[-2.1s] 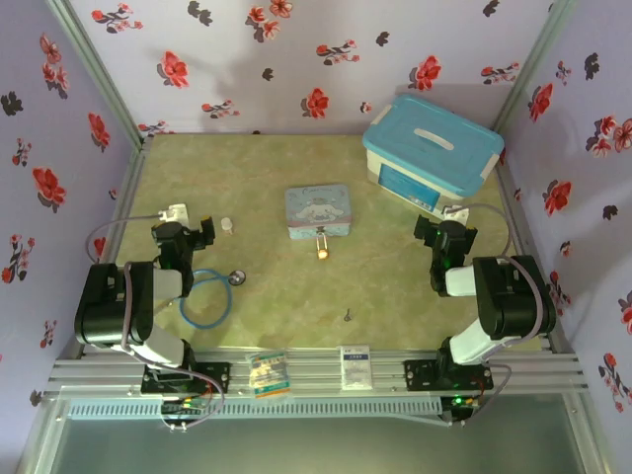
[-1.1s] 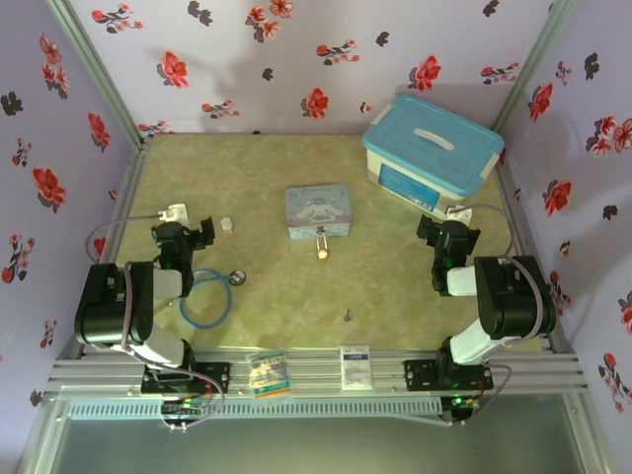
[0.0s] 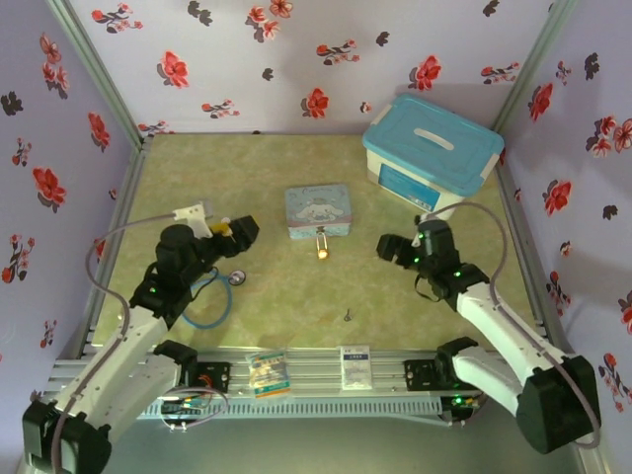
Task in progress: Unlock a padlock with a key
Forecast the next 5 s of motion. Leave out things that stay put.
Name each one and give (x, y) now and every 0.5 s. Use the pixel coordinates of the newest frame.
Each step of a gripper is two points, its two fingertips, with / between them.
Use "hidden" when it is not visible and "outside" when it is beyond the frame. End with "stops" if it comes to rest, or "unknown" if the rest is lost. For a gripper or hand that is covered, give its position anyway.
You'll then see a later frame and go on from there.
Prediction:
small metal key: (348, 315) (348, 315) hidden hidden hidden hidden hidden hidden hidden hidden (331, 279)
robot's left gripper: (228, 223)/(253, 216) (280, 276)/(306, 276) (288, 282)/(314, 282) (283, 283)/(308, 282) (282, 282)/(307, 280) (283, 282)/(309, 280) (297, 282)/(321, 281) (319, 279)/(339, 274) (338, 281)/(339, 260) (330, 278)/(326, 260) (327, 274)/(324, 262)
robot's right gripper: (384, 243)/(411, 250) (351, 299)/(370, 296) (338, 313)/(352, 309) (341, 318)/(352, 315) (348, 319)/(358, 317) (350, 314)/(351, 314) (361, 303)/(362, 303) (365, 301)/(366, 301) (339, 273)/(340, 273) (330, 271)/(330, 271) (333, 278)/(333, 278)

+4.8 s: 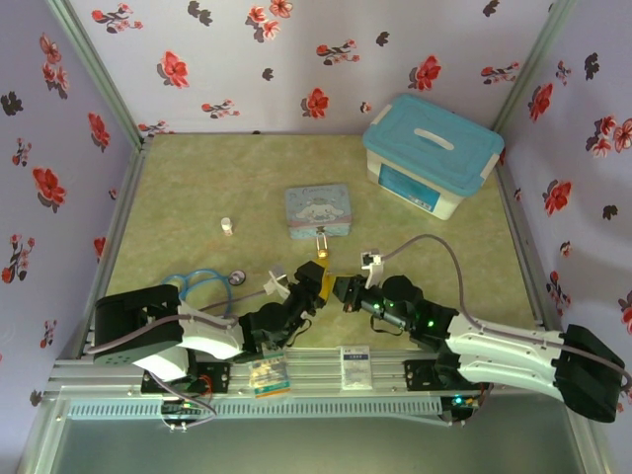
robot's left gripper: (328, 274)/(325, 261) (328, 277)/(326, 265) (328, 279)/(327, 267) (336, 280)/(333, 264) (331, 276)/(330, 268) (330, 272)/(330, 271) (321, 262)/(321, 262) (331, 254)/(331, 254) (330, 255)/(330, 255) (334, 255)/(334, 255) (319, 255)/(327, 255)
robot's right gripper: (331, 278)/(332, 278) (334, 280)/(334, 280) (340, 283)/(340, 283) (331, 286)/(331, 286) (335, 286)/(336, 286) (339, 286)/(339, 285) (346, 282)/(360, 274) (335, 281)/(336, 276) (337, 276)/(335, 271) (333, 274)/(332, 271) (330, 271)/(329, 271)

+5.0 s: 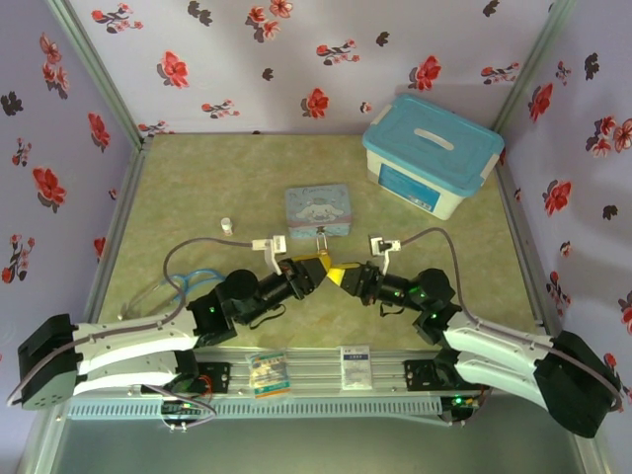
robot's left gripper: (319, 255)/(327, 255) (318, 256)/(326, 257) (307, 258)/(317, 252) (305, 270)/(313, 259) (313, 273)/(315, 265) (314, 273)/(315, 269) (311, 274)/(311, 274) (316, 252)/(317, 252) (323, 255)/(323, 255) (327, 253)/(327, 253) (318, 255)/(324, 255)
robot's right gripper: (329, 271)/(329, 271) (332, 274)/(332, 274) (329, 277)/(329, 277) (335, 281)/(336, 281) (323, 288)/(323, 288) (315, 287)/(316, 286) (309, 296)/(318, 283) (319, 288)/(331, 276) (322, 278)/(323, 272) (323, 273)/(323, 272) (328, 274)/(328, 274)

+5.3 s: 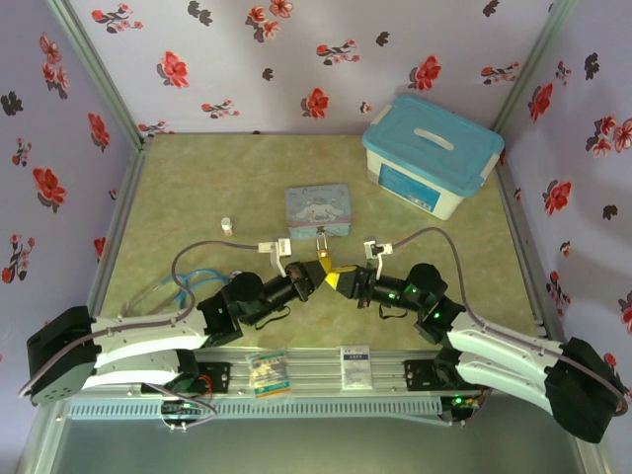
small metal key: (327, 276) (324, 276) (322, 275) (321, 275) (319, 272) (318, 271) (320, 270) (327, 269) (340, 269) (352, 269) (357, 270)
robot's left gripper: (329, 260)/(329, 260) (324, 259)/(324, 259) (323, 258)/(323, 258) (321, 260)/(321, 260) (318, 255)/(319, 255) (319, 253)/(319, 253) (301, 256)/(308, 255) (293, 250)/(305, 248) (302, 248)/(317, 242) (315, 239)/(334, 233) (319, 244)/(337, 242)
robot's right gripper: (327, 275)/(327, 274) (328, 272)/(330, 268) (325, 272)/(326, 266) (326, 275)/(326, 270) (318, 269)/(317, 267) (318, 269)/(317, 268) (323, 267)/(323, 267) (333, 277)/(333, 276) (348, 280)/(349, 279) (361, 275)/(361, 275) (362, 274)/(363, 274)

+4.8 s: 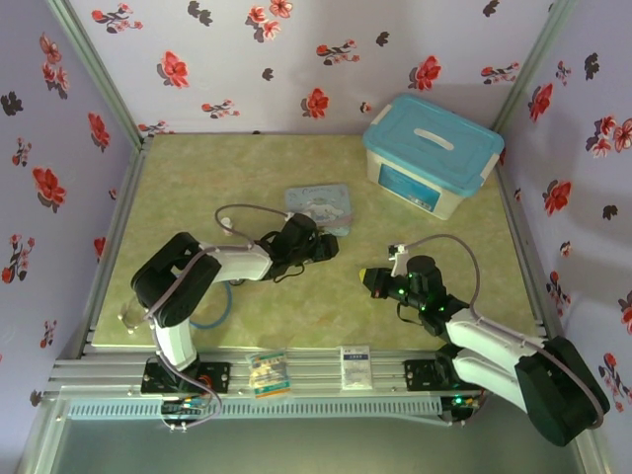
small metal key: (357, 270) (357, 271) (357, 272) (351, 263) (345, 261) (342, 260) (340, 258) (337, 255) stops
robot's left gripper: (317, 246)/(335, 242) (320, 248)/(335, 246) (321, 247)/(329, 246) (325, 247)/(328, 246) (326, 245)/(329, 244) (331, 242)/(333, 240) stops
robot's right gripper: (362, 273)/(363, 273) (362, 274)/(363, 274) (362, 275)/(363, 275) (357, 271)/(358, 271) (348, 266)/(348, 267) (343, 269)/(343, 270) (342, 269)/(343, 270) (340, 262)/(340, 262) (340, 260)/(340, 261) stops

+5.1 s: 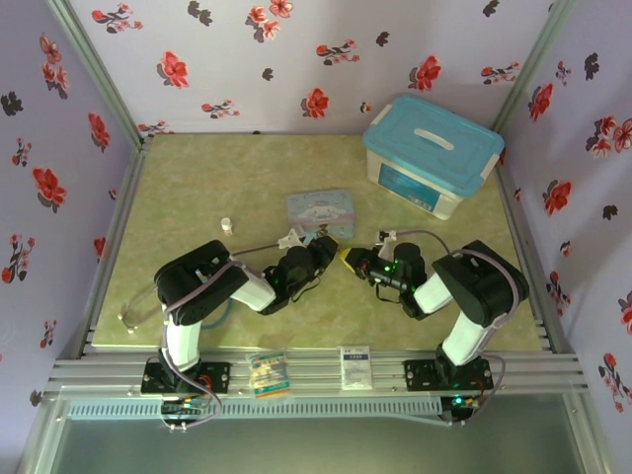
small metal key: (339, 252) (340, 249) (340, 245) (341, 238) (341, 236) (344, 240) (347, 244) (351, 249) (351, 256) (350, 263) (347, 265)
brass padlock: (329, 239) (330, 237) (330, 233) (330, 227) (331, 226) (333, 228) (337, 233) (340, 239) (339, 246) (337, 254) (336, 257)
blue cartoon tin box: (321, 215) (321, 214) (321, 214) (322, 214) (322, 214) (324, 215) (326, 218) (328, 221) (328, 225) (328, 229) (328, 230)
robot's left gripper: (336, 242)/(337, 239) (337, 240)/(338, 237) (338, 234)/(339, 232) (337, 229)/(338, 227) (334, 226)/(335, 224) (341, 234)/(342, 231) (342, 234)/(343, 232) (349, 246)/(350, 243) (351, 250)/(352, 248) (346, 260)/(347, 258) (343, 262)/(344, 260)
robot's right gripper: (340, 255)/(340, 255) (340, 254)/(341, 254) (341, 248)/(342, 248) (341, 243)/(341, 243) (340, 239)/(340, 240) (344, 245)/(345, 245) (344, 244)/(347, 247) (351, 255)/(353, 257) (352, 256)/(357, 260) (353, 267)/(360, 267) (346, 268)/(352, 268)

